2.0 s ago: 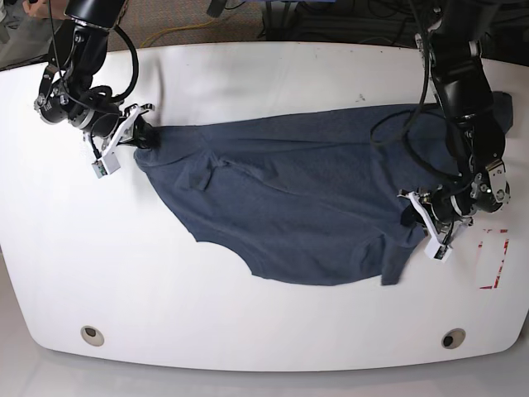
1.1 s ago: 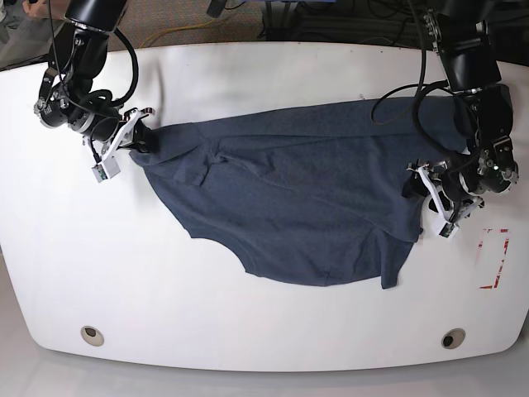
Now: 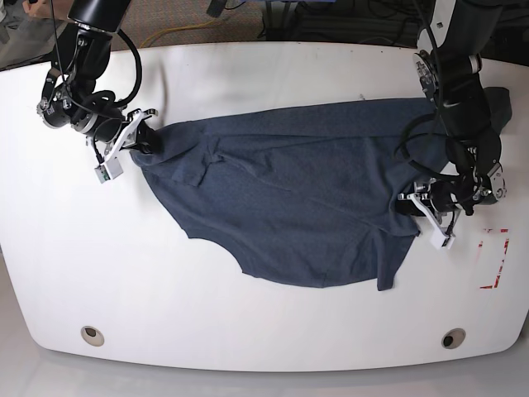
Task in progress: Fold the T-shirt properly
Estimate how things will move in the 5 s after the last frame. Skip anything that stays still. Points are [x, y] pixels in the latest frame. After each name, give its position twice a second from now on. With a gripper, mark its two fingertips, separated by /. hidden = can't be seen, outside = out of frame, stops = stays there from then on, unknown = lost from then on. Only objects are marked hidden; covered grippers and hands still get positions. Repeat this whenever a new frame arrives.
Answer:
dark blue T-shirt: [323, 182] [327, 183] [331, 185] [331, 194] [315, 251] [292, 332] [290, 325] [296, 269] [304, 196] [309, 178] [313, 170]
robot's left gripper: [405, 216]/[401, 216] [427, 230]/[425, 229] [433, 230]/[431, 229] [439, 237]/[438, 236] [434, 326]/[433, 325] outside outside [469, 255]/[467, 254] [478, 152]/[477, 152] [477, 116]/[475, 115] [473, 111]/[472, 111]
robot's right gripper: [156, 151]/[155, 151] [156, 151]/[155, 151] [145, 175]/[144, 175] [142, 175]/[141, 176] [117, 262]/[116, 262] [67, 395]/[65, 395] [62, 380]/[61, 381] [116, 227]/[114, 227] [152, 134]/[151, 134] [167, 95]/[165, 96] [156, 102]/[128, 108]

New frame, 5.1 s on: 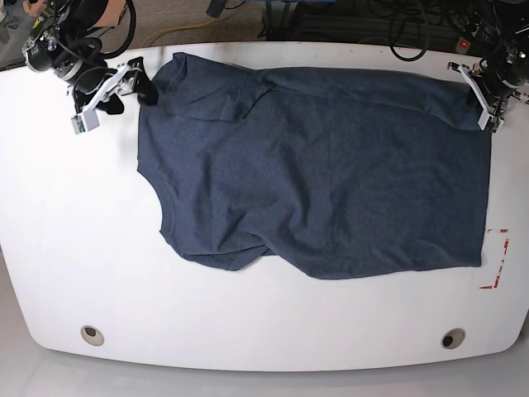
robot's left gripper: [473, 111]/[472, 110] [473, 115]/[472, 115] [474, 116]/[472, 116] [463, 117]/[462, 116] [464, 121]/[462, 120] [464, 121]/[462, 120] [460, 121]/[459, 121] [460, 121]/[459, 121] [460, 122]/[459, 121] [461, 127]/[460, 127] [461, 128]/[460, 128]
robot's right gripper: [150, 107]/[122, 112] [156, 93]/[132, 93] [172, 92]/[150, 95] [170, 92]/[144, 96] [199, 86]/[173, 92] [190, 86]/[166, 94] [191, 102]/[167, 109] [196, 99]/[172, 107] [199, 97]/[175, 104] [193, 98]/[182, 102] [185, 105]/[184, 106]

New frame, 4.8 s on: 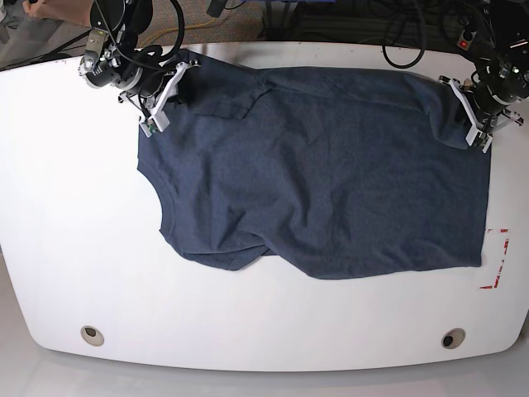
dark blue T-shirt: [314, 169] [314, 172] [317, 183] [318, 188] stops
robot's left gripper: [461, 128]/[460, 127] [462, 138]/[461, 138] [475, 169]/[474, 168] [472, 183]/[471, 183] [462, 185]/[456, 183] [485, 175]/[461, 168] [472, 168]/[448, 161] [476, 162]/[452, 155] [483, 159]/[459, 151] [504, 169]/[480, 164] [497, 151]/[468, 144]
robot's right gripper: [188, 100]/[187, 100] [184, 118]/[183, 119] [176, 162]/[175, 162] [187, 191]/[186, 192] [197, 202]/[179, 211] [191, 132]/[153, 153] [182, 117]/[155, 130] [146, 142]/[140, 145] [145, 169]/[140, 171] [143, 150]/[111, 161] [164, 144]/[134, 151]

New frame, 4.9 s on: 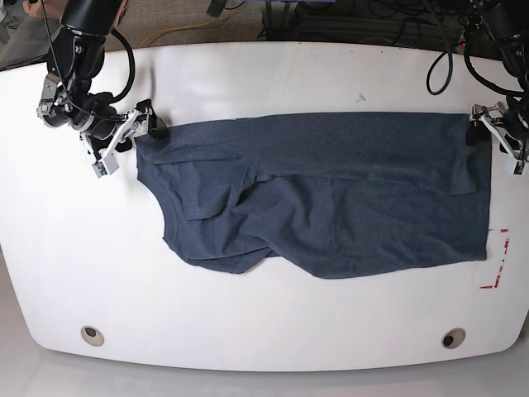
dark blue T-shirt: [316, 190] [312, 179] [309, 168] [303, 152] [301, 146] stops
robot's left gripper: [502, 156]/[472, 150] [493, 145]/[476, 141] [483, 126]/[476, 124] [479, 108]/[464, 103] [490, 137]/[464, 125] [497, 174]/[471, 165] [495, 171]/[469, 163] [506, 170]/[480, 164] [509, 214]/[477, 221] [485, 229]/[455, 239] [470, 233]/[440, 240]
robot's right gripper: [162, 140]/[131, 148] [157, 145]/[155, 145] [141, 111]/[139, 112] [128, 86]/[117, 89] [122, 126]/[91, 136] [148, 192]/[118, 203] [184, 228]/[157, 240] [209, 219]/[182, 229] [203, 221]/[202, 221] stops

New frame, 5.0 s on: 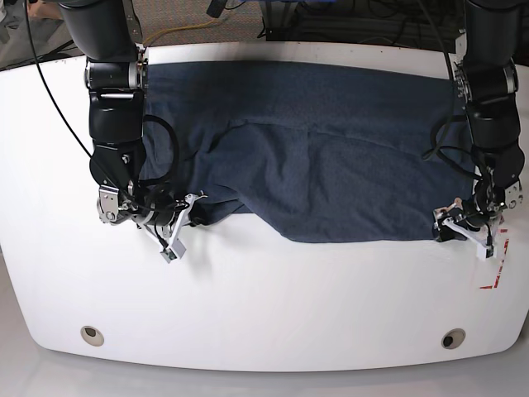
dark blue T-shirt: [301, 146] [296, 151] [292, 156] [289, 154] [287, 150] [285, 146] [282, 142] [282, 142] [282, 142] [280, 142] [279, 139]
robot's left gripper: [470, 233]/[440, 240] [448, 236]/[447, 237] [447, 249]/[447, 249] [466, 257]/[465, 257] [469, 221]/[468, 221] [466, 178]/[464, 178] [481, 176]/[451, 170] [483, 189]/[454, 182] [482, 193]/[453, 186] [458, 183]/[430, 175] [455, 176]/[428, 168]
robot's right gripper: [201, 220]/[200, 221] [188, 229]/[187, 229] [154, 241]/[152, 242] [125, 257]/[123, 258] [129, 212]/[128, 212] [140, 158]/[139, 158] [155, 164]/[117, 177] [193, 209]/[165, 219] [218, 199]/[194, 207] [204, 211]/[203, 211] [160, 170]/[160, 170]

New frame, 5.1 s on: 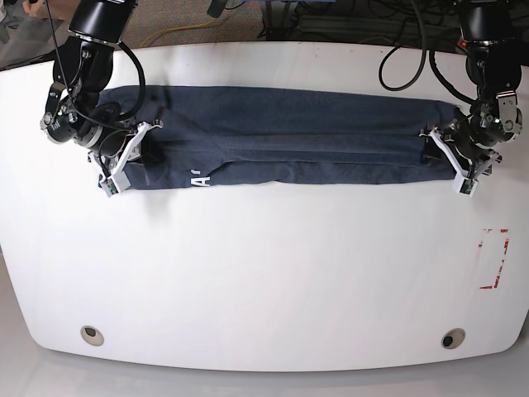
dark blue T-shirt: [279, 138] [276, 138] [277, 138] [279, 139] [279, 139] [277, 138] [263, 139] [236, 138] stops
robot's left gripper: [455, 177]/[427, 169] [455, 182]/[426, 174] [476, 190]/[443, 191] [469, 155]/[440, 159] [470, 146]/[441, 150] [446, 150]/[439, 150] [396, 173]/[392, 169] [309, 152]/[305, 147] [297, 171]/[274, 141] [338, 194]/[312, 166] [368, 162]/[347, 145]
robot's right gripper: [157, 165]/[157, 165] [154, 154]/[122, 164] [196, 126]/[167, 135] [208, 127]/[180, 138] [208, 127]/[180, 138] [206, 128]/[182, 137] [206, 128]/[182, 137] [206, 129]/[182, 139] [206, 130]/[182, 140] [198, 142]/[173, 152] [117, 160]/[97, 156]

